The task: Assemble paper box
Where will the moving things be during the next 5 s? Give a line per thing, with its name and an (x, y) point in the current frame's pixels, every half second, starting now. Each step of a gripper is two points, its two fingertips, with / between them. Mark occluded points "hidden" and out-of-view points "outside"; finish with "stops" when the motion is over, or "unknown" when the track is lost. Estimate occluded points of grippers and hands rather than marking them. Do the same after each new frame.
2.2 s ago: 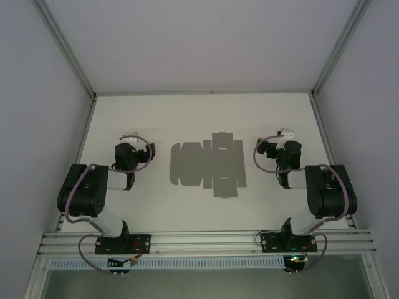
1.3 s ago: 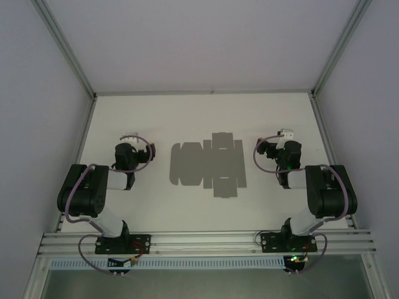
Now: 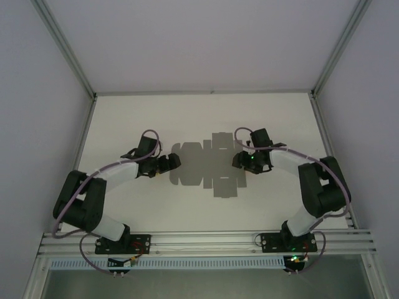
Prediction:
grey cardboard box blank: (210, 164) (210, 161) (211, 158) (211, 150) (212, 141) (215, 141) (214, 149) (214, 157) (211, 159) (208, 160) (204, 161)
robot's left gripper: (162, 167)/(178, 162) (169, 164)/(180, 161) (183, 153)/(187, 150) (186, 145)/(186, 145) (185, 127)/(185, 127) (183, 128)/(183, 128) (180, 130)/(180, 130) (149, 152)/(169, 148) (158, 146)/(177, 143) (164, 143)/(182, 139) (174, 121)/(189, 117)
robot's right gripper: (235, 164)/(245, 167) (234, 161)/(243, 164) (236, 159)/(245, 163) (235, 160)/(248, 165) (238, 143)/(256, 143) (248, 140)/(258, 141) (251, 142)/(251, 142) (244, 152)/(244, 152) (236, 142)/(236, 142) (220, 132)/(220, 132) (217, 131)/(217, 131)

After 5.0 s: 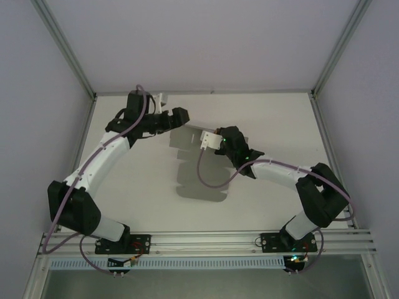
grey cardboard box blank: (204, 161) (204, 161) (203, 161) (200, 160) (196, 158) (197, 158) (198, 159) (198, 158) (198, 159) (202, 161) (209, 164)
robot's left gripper: (174, 121)/(189, 117) (182, 120)/(193, 118) (188, 122)/(195, 121) (198, 128)/(202, 126) (203, 127)/(207, 125) (147, 138)/(167, 136) (152, 146)/(167, 143) (167, 146)/(175, 145) (178, 145)/(178, 145) (182, 147)/(182, 147) (196, 154)/(196, 154)
robot's right gripper: (217, 131)/(217, 131) (217, 132)/(217, 132) (218, 131)/(218, 131) (217, 130)/(217, 130) (216, 131)/(216, 130) (218, 131)/(218, 131) (221, 132)/(221, 132) (221, 132)/(221, 132) (221, 133)/(221, 133) (221, 134)/(221, 134) (225, 135)/(225, 135)

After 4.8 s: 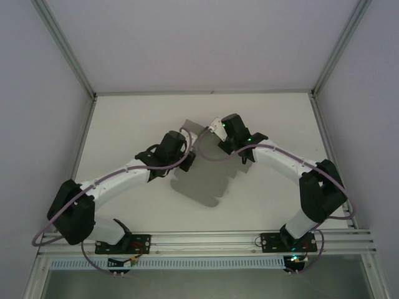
grey cardboard box blank: (208, 163) (211, 166) (207, 162) (206, 156) (206, 150) (206, 150) (204, 153) (204, 153) (201, 148) stops
robot's left gripper: (192, 152)/(192, 152) (201, 159)/(201, 159) (185, 144)/(203, 157) (159, 133)/(181, 138) (163, 120)/(181, 123) (181, 124)/(186, 127) (185, 129)/(186, 130) (185, 130)/(185, 130) (176, 125)/(187, 134) (167, 134)/(179, 139) (182, 142)/(186, 145)
robot's right gripper: (224, 135)/(224, 135) (227, 138)/(227, 138) (224, 136)/(224, 136) (219, 113)/(219, 113) (216, 116)/(216, 116) (214, 119)/(214, 119) (216, 129)/(218, 122) (223, 126)/(224, 122) (224, 122)/(224, 122) (224, 123)/(224, 123) (226, 125)/(226, 125)

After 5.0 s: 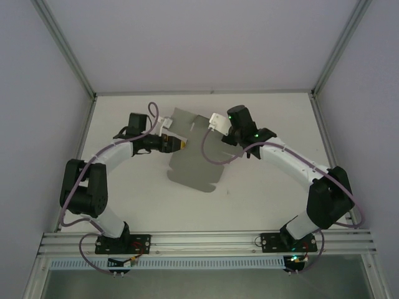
grey cardboard box blank: (202, 149) (201, 146) (202, 145) (204, 148) (206, 159) (205, 161) (201, 153) (203, 152) (203, 155) stops
robot's left gripper: (181, 142)/(186, 145) (187, 136)/(190, 139) (193, 134)/(194, 135) (195, 137)/(195, 137) (195, 144)/(195, 144) (191, 150)/(194, 150) (166, 142)/(182, 144) (157, 117)/(172, 122) (169, 123)/(179, 129) (171, 125)/(178, 131) (175, 128)/(180, 134)
robot's right gripper: (225, 125)/(225, 125) (228, 125)/(228, 125) (229, 125)/(230, 125) (232, 129)/(232, 129) (219, 138)/(219, 138) (216, 139)/(216, 139) (217, 128)/(217, 128) (214, 126)/(214, 125) (213, 128)/(213, 128) (215, 130)/(215, 130) (216, 131)/(216, 131)

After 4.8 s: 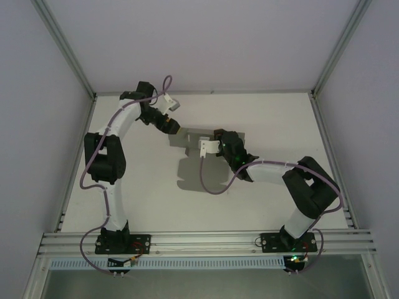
robot's left gripper: (174, 124)/(180, 131) (177, 133)/(180, 137) (181, 134)/(181, 134) (184, 134)/(185, 134) (181, 140)/(188, 141) (148, 127)/(170, 125) (150, 128)/(166, 125) (172, 139)/(180, 139) (180, 146)/(187, 148) (185, 147)/(191, 149) (190, 144)/(197, 148)

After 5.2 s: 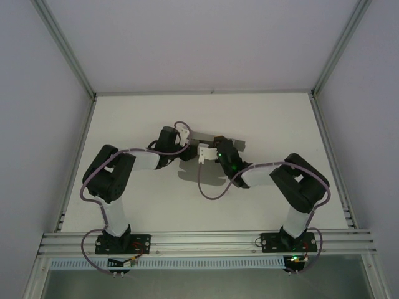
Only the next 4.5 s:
grey cardboard box blank: (207, 158) (207, 157) (207, 156) (205, 157) (204, 154) (205, 152) (209, 151) (212, 150) (214, 152) (215, 153)
robot's left gripper: (190, 144)/(197, 148) (195, 141)/(200, 144) (197, 139)/(200, 140) (190, 139)/(200, 146) (169, 132)/(188, 139) (157, 134)/(174, 135) (172, 137)/(185, 139) (164, 131)/(180, 130) (167, 131)/(183, 131) (169, 129)/(184, 129)
robot's right gripper: (216, 138)/(216, 138) (218, 137)/(218, 137) (220, 136)/(220, 136) (211, 141)/(211, 141) (211, 130)/(211, 130) (212, 128)/(212, 128) (213, 128)/(213, 128) (220, 127)/(220, 127) (222, 130)/(222, 130) (222, 131)/(222, 131)

